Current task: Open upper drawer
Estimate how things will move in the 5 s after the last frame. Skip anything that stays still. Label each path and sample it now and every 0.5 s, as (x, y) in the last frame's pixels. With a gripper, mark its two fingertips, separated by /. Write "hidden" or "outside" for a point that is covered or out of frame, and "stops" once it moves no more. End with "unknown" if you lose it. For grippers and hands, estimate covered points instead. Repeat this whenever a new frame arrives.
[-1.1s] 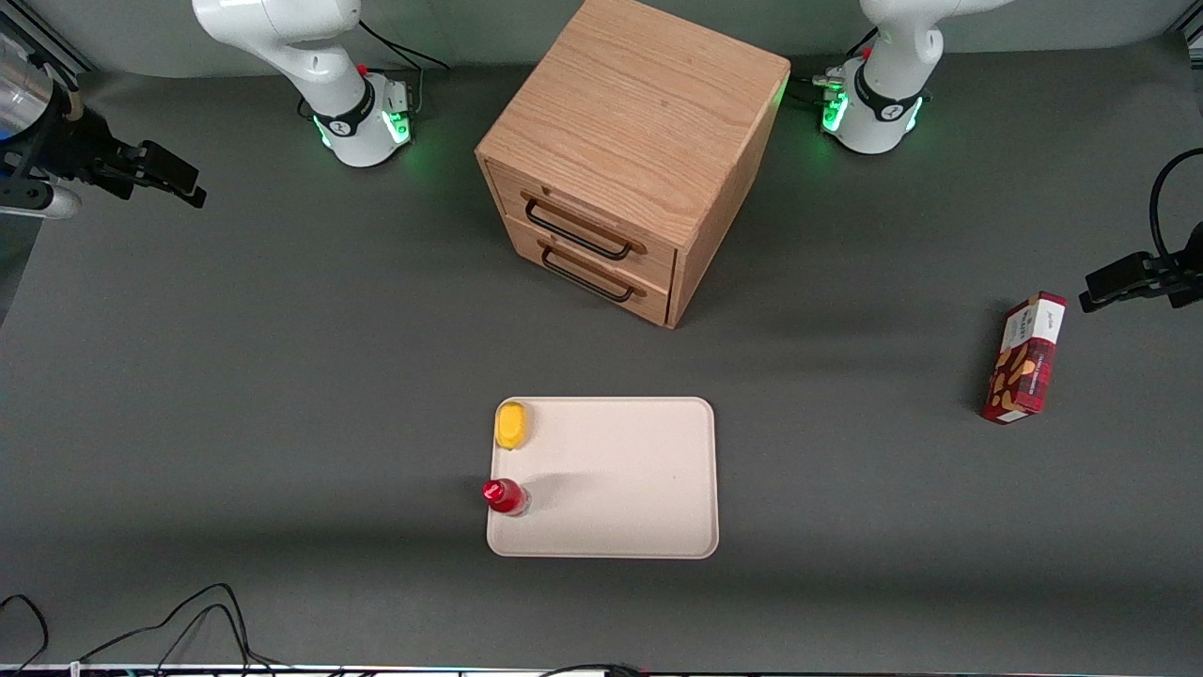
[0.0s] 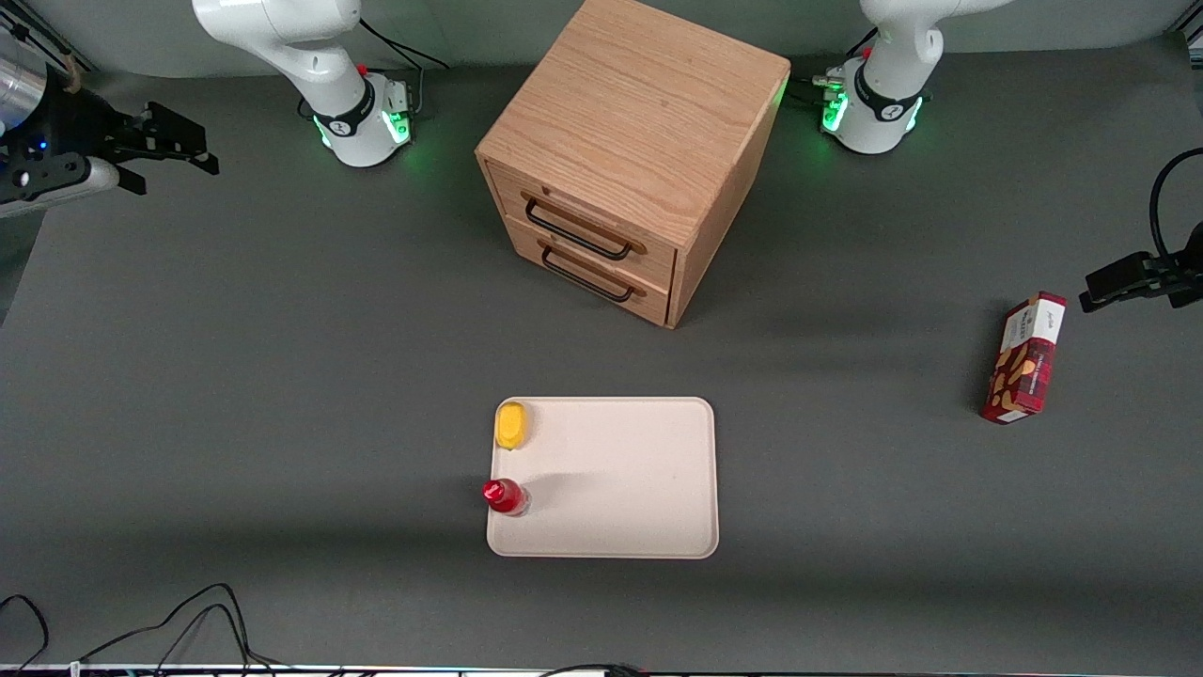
wooden upper drawer with black handle: (622, 165) (622, 165) (622, 165) (622, 165) (622, 165) (622, 165) (618, 172) (599, 201) (574, 242) (559, 264) (550, 279)
gripper: (148, 188)/(215, 169) (314, 193)/(358, 136) (479, 239)/(507, 179) (527, 271)/(552, 218) (555, 265)/(579, 213) (553, 272)/(577, 221) (554, 281)/(578, 232) (539, 328)/(567, 280) (509, 365)/(539, 320) (494, 388)/(525, 344) (482, 411)/(514, 367)

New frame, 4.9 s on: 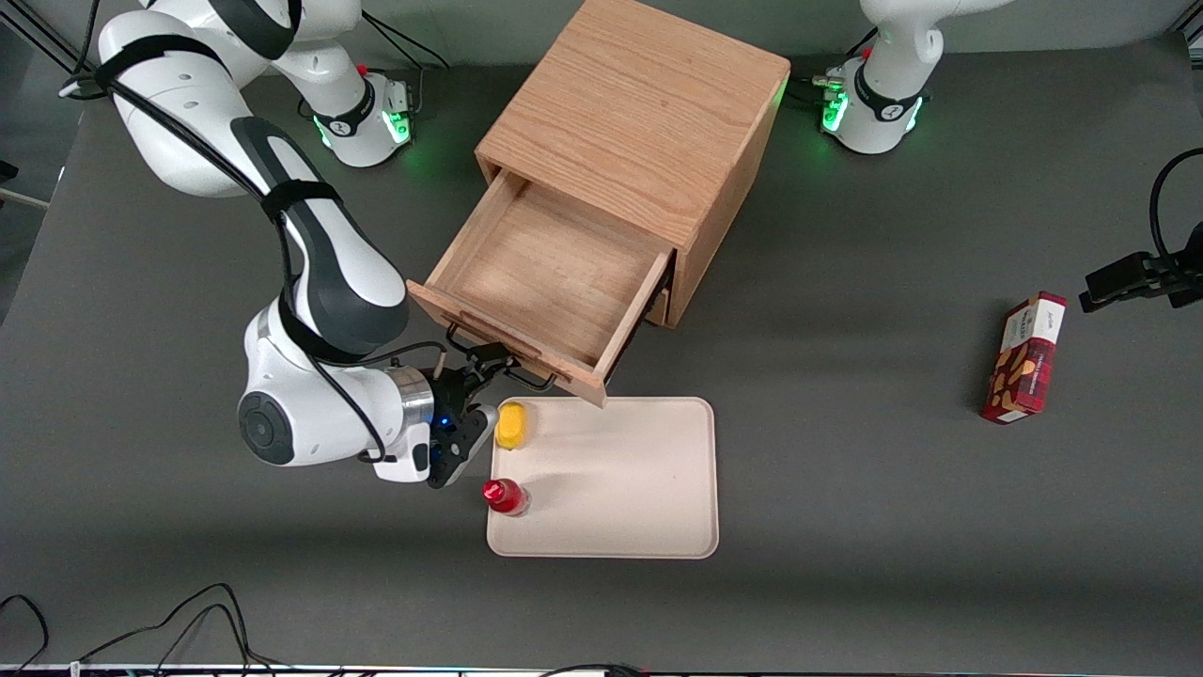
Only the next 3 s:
gripper: (486, 408)/(517, 364) (469, 426)/(502, 381) (457, 445)/(489, 400) (418, 433)/(454, 379) (229, 279)/(296, 224) (100, 162)/(180, 140) (171, 171)/(238, 166)

